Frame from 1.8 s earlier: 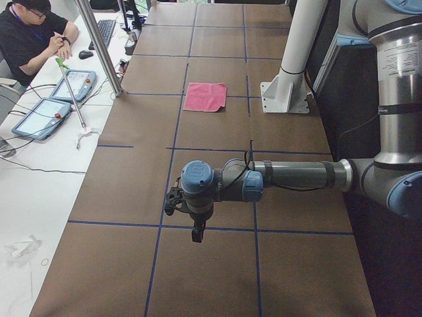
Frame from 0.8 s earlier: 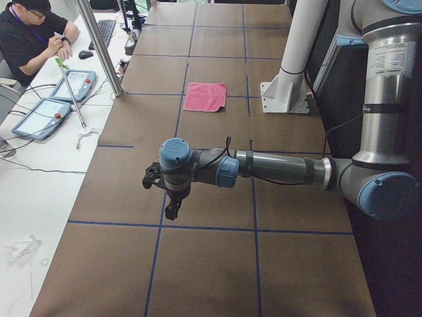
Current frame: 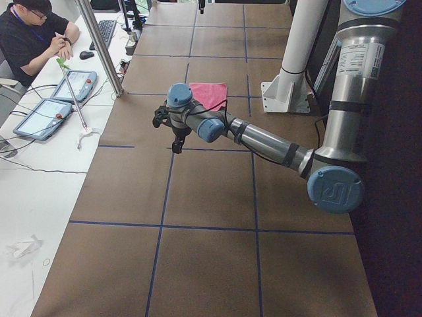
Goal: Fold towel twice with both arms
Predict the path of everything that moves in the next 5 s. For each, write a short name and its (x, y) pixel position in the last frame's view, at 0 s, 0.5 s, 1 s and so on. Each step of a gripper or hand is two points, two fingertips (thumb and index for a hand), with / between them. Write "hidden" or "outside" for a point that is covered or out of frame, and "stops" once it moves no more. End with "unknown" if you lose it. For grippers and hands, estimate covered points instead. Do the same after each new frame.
robot's left gripper: (179, 153)/(186, 136) (192, 124)/(196, 108) (208, 110)/(209, 97) (221, 110)/(220, 98) (222, 110)/(221, 99) (222, 111)/(220, 102) (221, 109)/(221, 107) (221, 108)/(221, 108) (221, 108)/(221, 108) (221, 108)/(221, 108) (222, 104)/(222, 103)
robot's right gripper: (203, 17)/(201, 13) (201, 36)/(201, 31) (209, 58)/(211, 53) (220, 73)/(222, 67) (224, 80)/(226, 74) (222, 84)/(224, 77) (222, 84)/(224, 78) (223, 85)/(225, 79) (223, 88)/(225, 83) (223, 86)/(223, 86) (224, 81)/(224, 81)

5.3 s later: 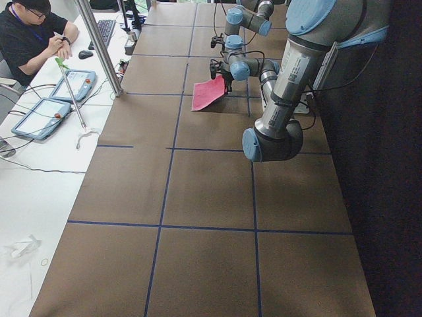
robot's left gripper: (226, 95)/(226, 95) (228, 92)/(228, 92) (221, 100)/(221, 100) (211, 103)/(211, 102) (207, 104)/(207, 104) (200, 106)/(199, 102) (197, 106)/(195, 95) (205, 108)/(203, 97) (214, 111)/(212, 102) (215, 112)/(213, 105) (215, 112)/(213, 106)
robot's right gripper: (226, 75)/(226, 75) (226, 74)/(226, 74) (222, 76)/(222, 76) (214, 79)/(214, 79) (208, 80)/(208, 80) (200, 81)/(200, 80) (192, 77)/(197, 70) (194, 67)/(196, 59) (194, 51)/(195, 45) (196, 48)/(196, 41) (196, 48)/(196, 41)

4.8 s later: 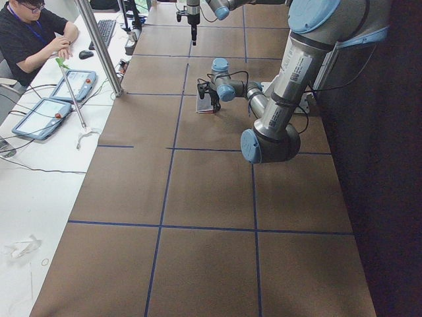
pink and grey towel: (207, 98) (207, 98) (207, 97) (206, 94) (204, 89) stops
hand on the left: (66, 40)/(69, 41) (66, 40)/(70, 41) (66, 40)/(70, 40) (48, 25)/(49, 24) (19, 3)/(18, 0) (23, 57)/(25, 60) (24, 78)/(27, 82) (25, 81)/(28, 85) (30, 74)/(33, 77) (46, 46)/(48, 45) (38, 27)/(41, 26)
hand on the right: (58, 54)/(61, 59) (58, 54)/(61, 59) (58, 54)/(61, 59) (58, 54)/(62, 59) (58, 54)/(62, 59) (54, 41)/(58, 43) (52, 40)/(56, 41) (51, 44)/(55, 47) (48, 40)/(51, 41) (41, 16)/(40, 12) (37, 6)/(34, 2)
robot's left gripper: (215, 113)/(213, 106) (214, 111)/(214, 108) (214, 105)/(214, 105) (210, 90)/(210, 90) (207, 80)/(207, 80) (208, 77)/(208, 76) (205, 77)/(204, 69) (194, 91)/(196, 81) (177, 124)/(184, 111) (168, 173)/(179, 157) (187, 224)/(196, 202)
robot's right gripper: (196, 48)/(196, 41) (196, 48)/(196, 41) (195, 45)/(195, 38) (196, 40)/(195, 34) (196, 40)/(195, 33) (197, 40)/(195, 33) (197, 40)/(195, 33) (198, 33)/(196, 27) (206, 17)/(202, 11) (218, 6)/(215, 0) (222, 5)/outside

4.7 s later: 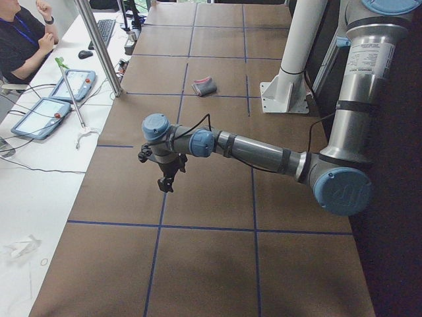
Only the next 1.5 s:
hand on the left: (51, 36)/(53, 34) (32, 22)/(35, 21) (19, 13)/(23, 13) outside
robot's left gripper: (172, 191)/(183, 173) (193, 232)/(201, 209) (199, 239)/(206, 215) (198, 238)/(206, 214)

